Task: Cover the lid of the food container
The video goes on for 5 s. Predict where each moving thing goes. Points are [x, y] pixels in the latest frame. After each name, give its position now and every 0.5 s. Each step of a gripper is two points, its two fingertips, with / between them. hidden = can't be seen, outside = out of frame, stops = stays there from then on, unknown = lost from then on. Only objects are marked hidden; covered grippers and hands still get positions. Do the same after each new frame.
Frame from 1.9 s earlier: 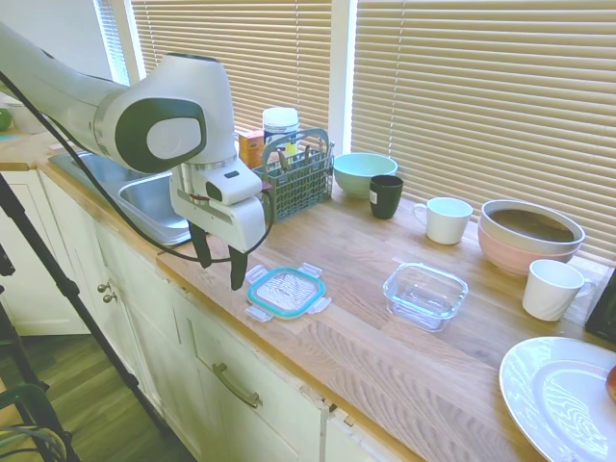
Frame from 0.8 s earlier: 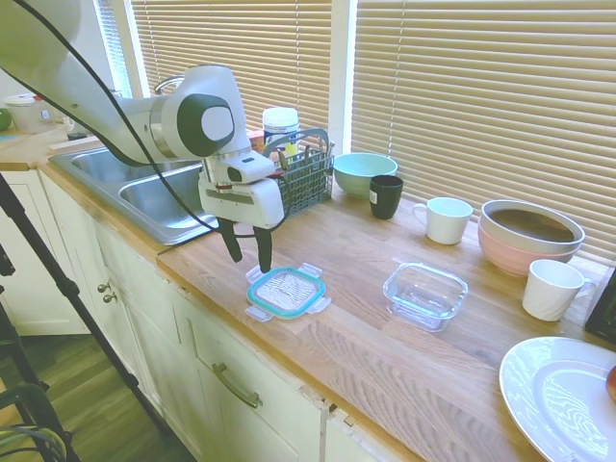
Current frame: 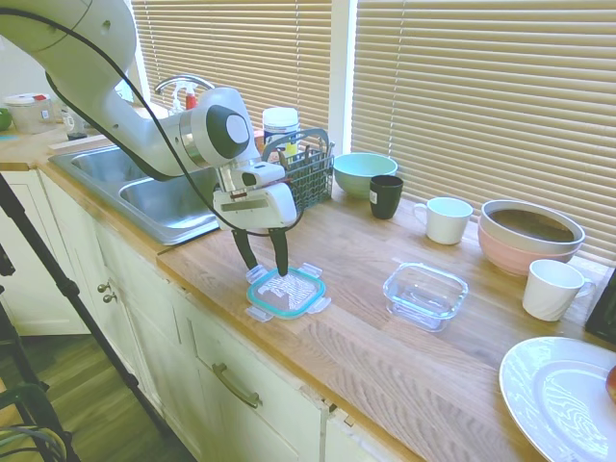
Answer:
clear lid with teal rim: [286, 293] [286, 293] [287, 294] [290, 295] [295, 296] [291, 293] [276, 269] [263, 240] [278, 226] [316, 227] [351, 236]
gripper: [283, 269]/[257, 268] [283, 269]/[256, 269] [282, 272]/[255, 272] [274, 276]/[256, 276] [269, 280]/[262, 280] [266, 278]/[266, 278] [255, 242]/[255, 242] [250, 199]/[250, 199] [271, 188]/[271, 188] [318, 190]/[318, 190] [354, 197]/[354, 197]

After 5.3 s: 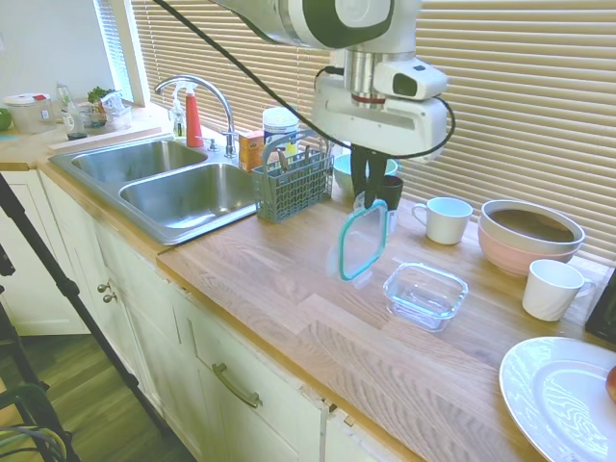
clear lid with teal rim: [363, 240] [384, 240] [390, 241] [404, 248] [420, 255] [433, 261] [412, 245] [392, 229] [379, 222] [378, 229] [377, 235]
gripper: [368, 203]/[368, 203] [390, 201]/[390, 201] [398, 204]/[398, 204] [403, 207]/[403, 207] [428, 217]/[428, 217] [438, 221]/[438, 221] [419, 192]/[419, 192] [395, 185]/[395, 185] [363, 177]/[363, 177] [359, 182]/[359, 182] [368, 197]/[368, 197]

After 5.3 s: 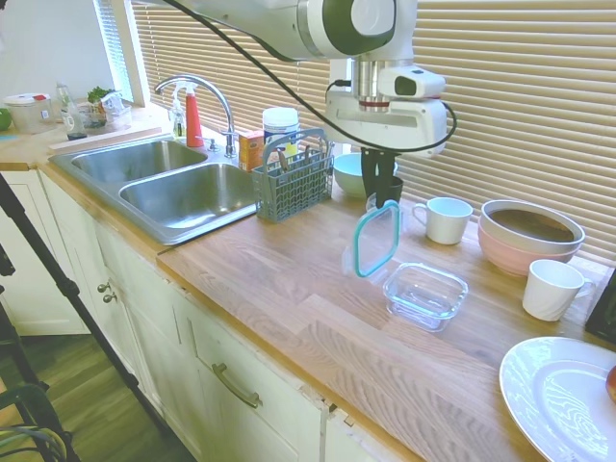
clear lid with teal rim: [376, 239] [386, 246] [397, 248] [408, 253] [418, 258] [423, 268] [430, 279] [433, 284] stops
gripper: [378, 202]/[378, 202] [391, 209]/[391, 209] [406, 211]/[406, 211] [427, 218]/[427, 218] [446, 229]/[446, 229] [458, 250]/[458, 250] [471, 274]/[471, 274] [476, 288]/[476, 288] [471, 293]/[471, 293] stops

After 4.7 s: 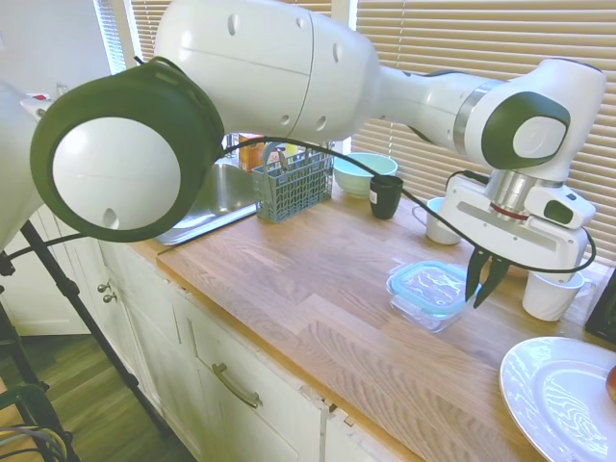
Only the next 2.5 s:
gripper: [472, 298]/[472, 298] [470, 294]/[470, 294] [463, 291]/[463, 291] [459, 291]/[459, 290] [464, 282]/[444, 271] [480, 237]/[438, 219]

